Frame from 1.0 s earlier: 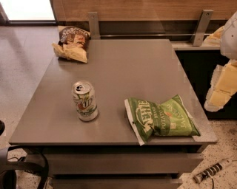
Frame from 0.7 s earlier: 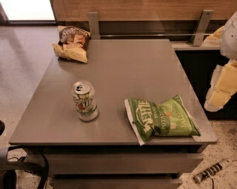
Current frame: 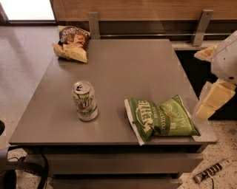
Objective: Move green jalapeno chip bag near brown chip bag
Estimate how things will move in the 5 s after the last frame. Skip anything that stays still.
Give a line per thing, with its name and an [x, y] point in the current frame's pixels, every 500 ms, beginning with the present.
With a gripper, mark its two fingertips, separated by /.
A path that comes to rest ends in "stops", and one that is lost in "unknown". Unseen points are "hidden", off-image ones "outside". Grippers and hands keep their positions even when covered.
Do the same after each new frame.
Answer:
green jalapeno chip bag: [159, 118] [159, 118] [159, 118] [158, 118] [158, 117] [158, 115] [159, 108] [164, 95] [174, 68] [171, 51] [163, 44]
robot gripper: [197, 119]/[195, 55] [184, 127]/[181, 68] [174, 132]/[171, 79] [171, 130]/[168, 86] [167, 129]/[164, 93] [165, 125]/[163, 98] [165, 118]/[165, 97] [169, 104]/[170, 87] [177, 77]/[179, 62] [174, 62]/[176, 48] [165, 55]/[167, 42]

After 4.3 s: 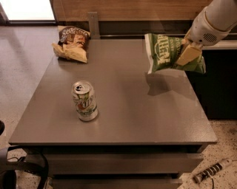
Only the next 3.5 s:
green jalapeno chip bag: [174, 54] [165, 46] [157, 39] [149, 35] [133, 36] [117, 37] [113, 37] [112, 36]
robot gripper: [176, 64]/[178, 49] [168, 57]/[170, 44] [160, 51]/[162, 39] [152, 46]/[154, 35] [137, 46]/[138, 35] [121, 46]/[121, 35] [118, 46]/[118, 35] [117, 45]/[117, 35]

